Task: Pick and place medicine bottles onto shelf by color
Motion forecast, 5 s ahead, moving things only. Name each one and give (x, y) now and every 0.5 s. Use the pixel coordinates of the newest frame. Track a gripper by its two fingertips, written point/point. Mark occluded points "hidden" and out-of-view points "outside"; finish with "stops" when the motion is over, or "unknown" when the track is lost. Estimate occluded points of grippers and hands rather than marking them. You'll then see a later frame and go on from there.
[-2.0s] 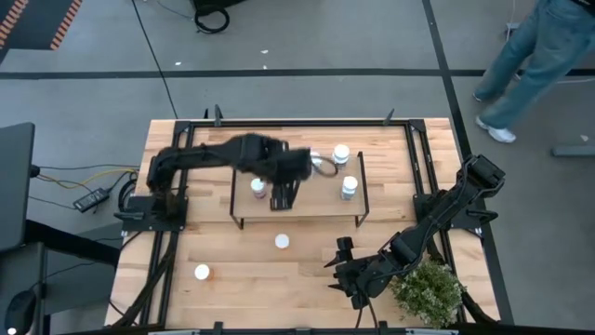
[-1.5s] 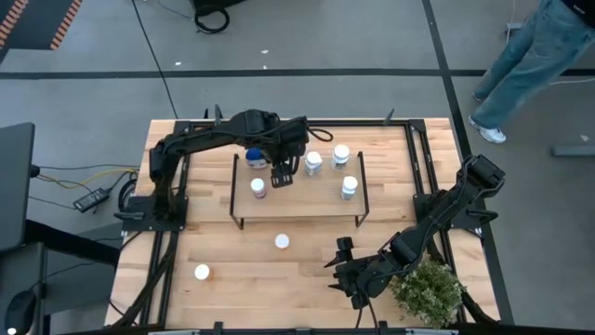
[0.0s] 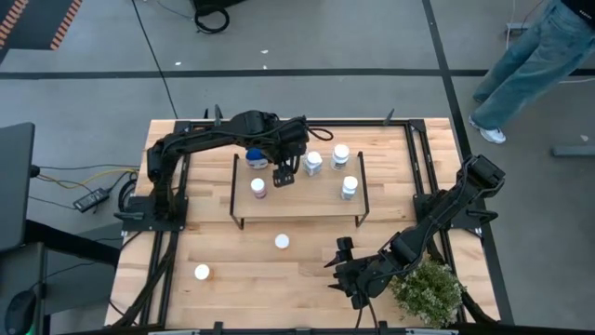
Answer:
robot's left gripper: (286, 156)/(290, 173) (278, 152)/(282, 172) (290, 193)/(289, 212) (276, 206)/(274, 222) (272, 210)/(270, 226) (261, 225)/(258, 242) stops
robot's right gripper: (329, 286)/(325, 267) (325, 283)/(322, 264) (309, 271)/(308, 253) (299, 268)/(297, 250) (289, 265)/(288, 245) (282, 259)/(282, 239) (281, 251)/(284, 231) stops

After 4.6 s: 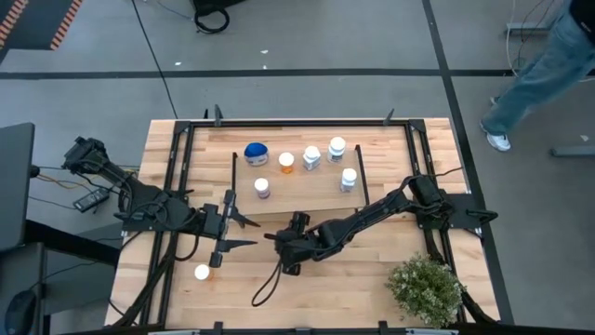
robot's right gripper: (279, 251)/(284, 231) (279, 251)/(283, 232) (279, 250)/(283, 232) (279, 248)/(283, 234) (277, 262)/(278, 246) (276, 239)/(278, 222) (282, 219)/(286, 203) (284, 216)/(285, 199) (283, 212)/(285, 196) (292, 202)/(294, 186) (291, 198)/(293, 183)

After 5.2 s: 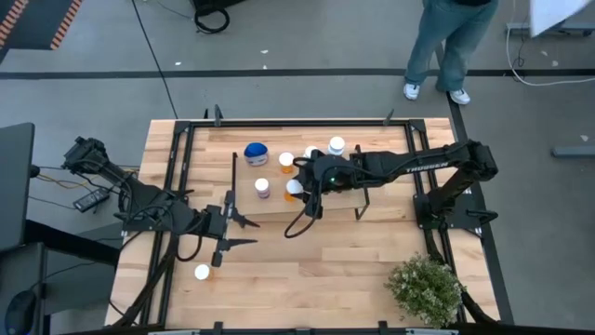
robot's left gripper: (260, 227)/(258, 242) (260, 227)/(258, 241) (260, 227)/(258, 241) (260, 227)/(258, 241) (260, 227)/(258, 241) (261, 224)/(259, 237) (265, 189)/(269, 202) (280, 178)/(288, 188) (280, 180)/(287, 188) stops
robot's right gripper: (291, 195)/(293, 180) (288, 197)/(290, 182) (287, 196)/(289, 181) (285, 197)/(288, 179) (279, 195)/(281, 176) (282, 201)/(284, 181) (312, 204)/(316, 184) (324, 219)/(330, 199) (330, 208)/(338, 190) (335, 216)/(344, 197) (335, 215)/(344, 197)

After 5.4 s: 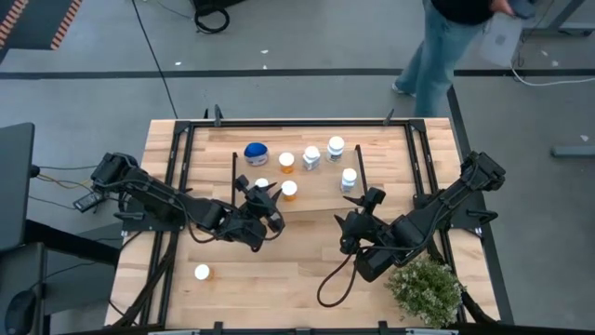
robot's left gripper: (277, 183)/(282, 189) (276, 186)/(280, 192) (273, 187)/(278, 193) (274, 193)/(277, 197) (273, 191)/(276, 195) (281, 182)/(286, 188) (284, 164)/(289, 171) (271, 169)/(273, 177) (272, 176)/(273, 184) stops

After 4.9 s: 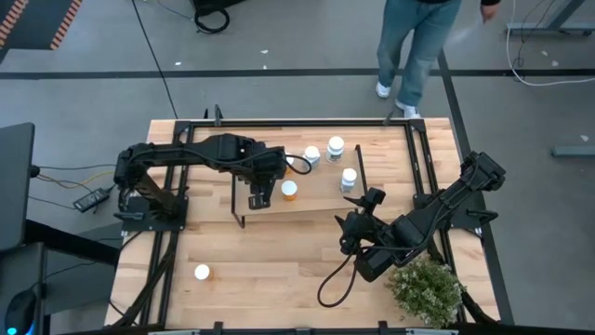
robot's left gripper: (268, 178)/(269, 185) (274, 177)/(275, 184) (262, 189)/(263, 196) (231, 236)/(232, 251) (206, 260)/(209, 279) (198, 268)/(201, 286) (198, 266)/(203, 284) (199, 263)/(204, 281) (200, 263)/(205, 280) (205, 263)/(209, 276) (207, 265)/(212, 278)

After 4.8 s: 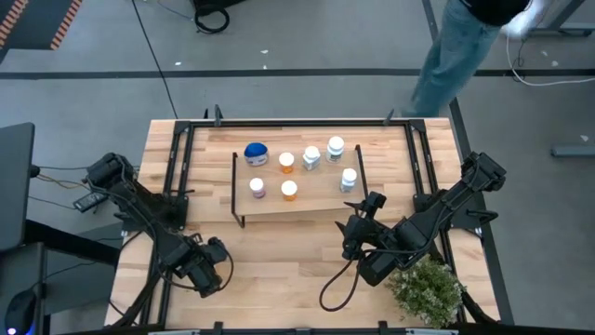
robot's left gripper: (206, 263)/(211, 276) (216, 267)/(220, 280) (246, 250)/(250, 262) (261, 250)/(263, 264) (278, 249)/(278, 264) (291, 247)/(290, 262) (290, 245)/(290, 263) (296, 244)/(294, 264) (289, 238)/(287, 255) (290, 252)/(287, 266) (293, 245)/(291, 258)
robot's right gripper: (336, 222)/(345, 203) (336, 222)/(345, 203) (336, 222)/(345, 203) (337, 224)/(345, 205) (344, 237)/(349, 217) (345, 244)/(351, 224) (345, 244)/(351, 224) (344, 242)/(350, 222) (344, 248)/(350, 227) (340, 263)/(344, 242) (344, 273)/(347, 252)

